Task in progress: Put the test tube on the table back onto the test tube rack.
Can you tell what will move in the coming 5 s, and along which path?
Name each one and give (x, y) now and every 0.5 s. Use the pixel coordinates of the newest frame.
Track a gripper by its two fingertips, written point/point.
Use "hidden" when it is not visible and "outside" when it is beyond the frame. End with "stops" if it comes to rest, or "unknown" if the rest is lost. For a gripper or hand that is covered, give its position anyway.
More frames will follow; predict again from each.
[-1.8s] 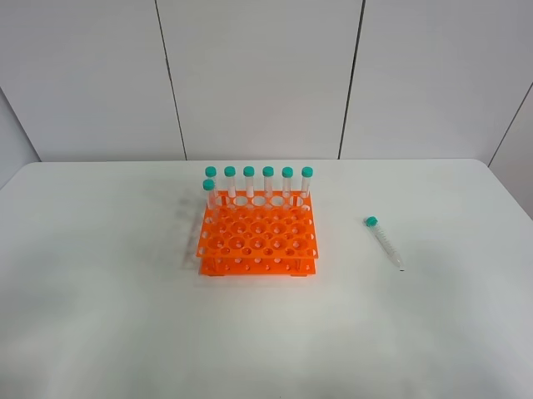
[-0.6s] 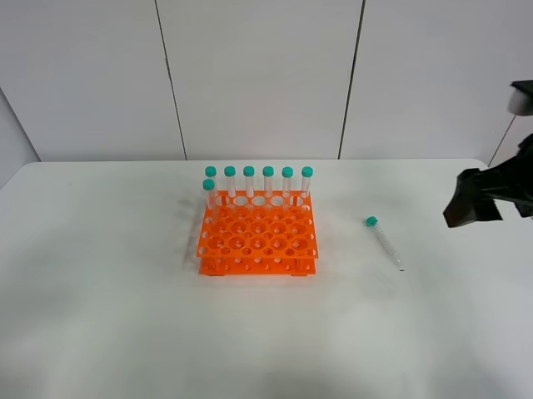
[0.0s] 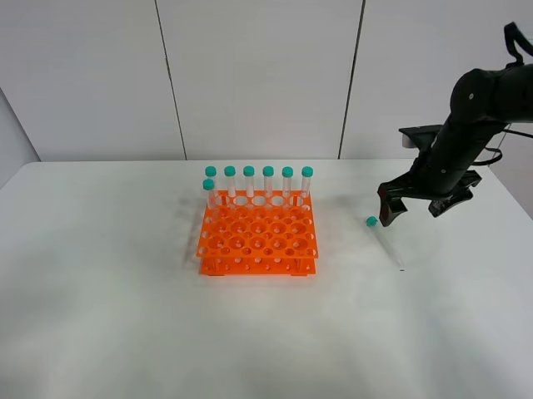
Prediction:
clear test tube with green cap: (385, 242) (385, 242) (385, 242) (385, 242) (385, 242) (385, 242) (402, 229) (429, 210) (452, 197) (356, 198) (290, 220)
right gripper: (385, 224)/(435, 215) (377, 233)/(424, 224) (370, 242)/(414, 233) (365, 250)/(409, 240) (365, 249)/(409, 239) (366, 251)/(409, 242) (384, 239)/(420, 234) (412, 216)/(436, 220) (437, 203)/(450, 212) (352, 213)/(367, 225) (291, 237)/(307, 242)

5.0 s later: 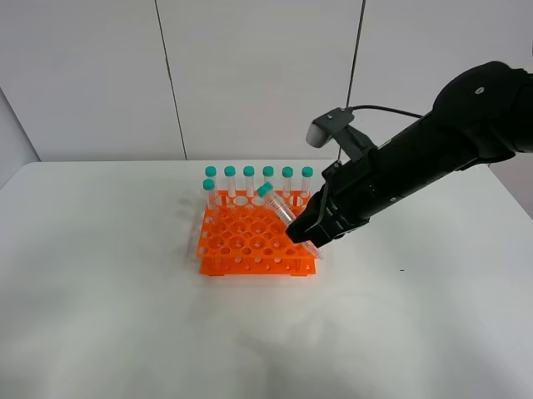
clear test tube with green cap: (290, 220) (286, 217) (283, 214) (278, 210) (275, 208) (273, 207) (272, 207) stops
left gripper: outside outside outside (249, 128)/(225, 151) (263, 142)/(240, 164) (269, 154)/(247, 173) (270, 159)/(250, 176) (268, 161)/(251, 174) (266, 162)/(252, 173) (264, 164)/(251, 174) (263, 166)/(250, 175)
right gripper: (291, 237)/(307, 242) (287, 234)/(303, 238) (283, 230)/(298, 234) (278, 227)/(293, 229) (275, 224)/(290, 225) (272, 222)/(287, 221) (274, 219)/(295, 218) (278, 216)/(311, 215) (283, 212)/(326, 212) (353, 194)/(409, 188) (434, 180)/(499, 170)

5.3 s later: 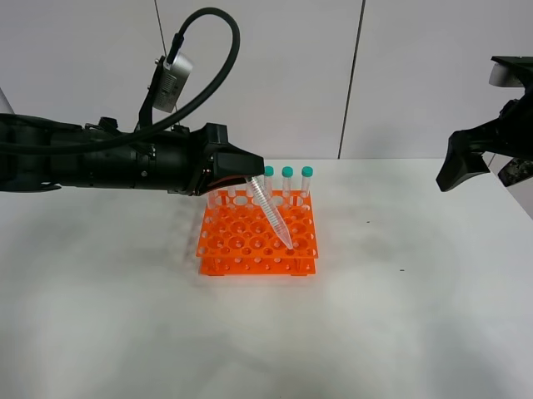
clear test tube with green cap: (268, 208) (268, 208) (268, 208) (268, 208) (268, 208) (267, 209) (260, 195) (232, 173) (203, 155) (214, 167) (225, 179)
left gripper: (263, 166)/(250, 175) (263, 166)/(250, 175) (263, 166)/(250, 175) (263, 166)/(250, 175) (263, 166)/(250, 175) (263, 167)/(250, 177) (256, 152)/(242, 161) (232, 134)/(221, 135) (213, 142)/(211, 115) (228, 154)/(222, 131) (243, 167)/(233, 147)
right gripper: (442, 190)/(506, 185) (430, 197)/(492, 184) (462, 230)/(531, 212) (518, 309)/(531, 303) outside outside outside outside outside outside outside

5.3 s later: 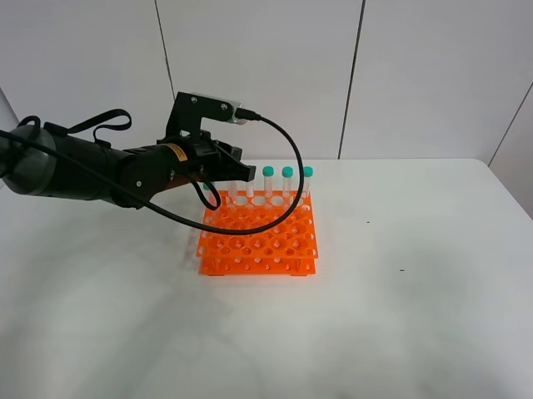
clear test tube with green cap: (232, 186) (231, 198) (231, 203) stops
left gripper: (252, 174)/(239, 155) (252, 187)/(239, 168) (252, 194)/(240, 174) (253, 201)/(241, 182) (253, 198)/(241, 180) (248, 166)/(238, 149) (242, 135)/(236, 118) (183, 153)/(152, 150) (89, 180)/(54, 184) (33, 239)/(20, 212) (4, 270)/(3, 226)

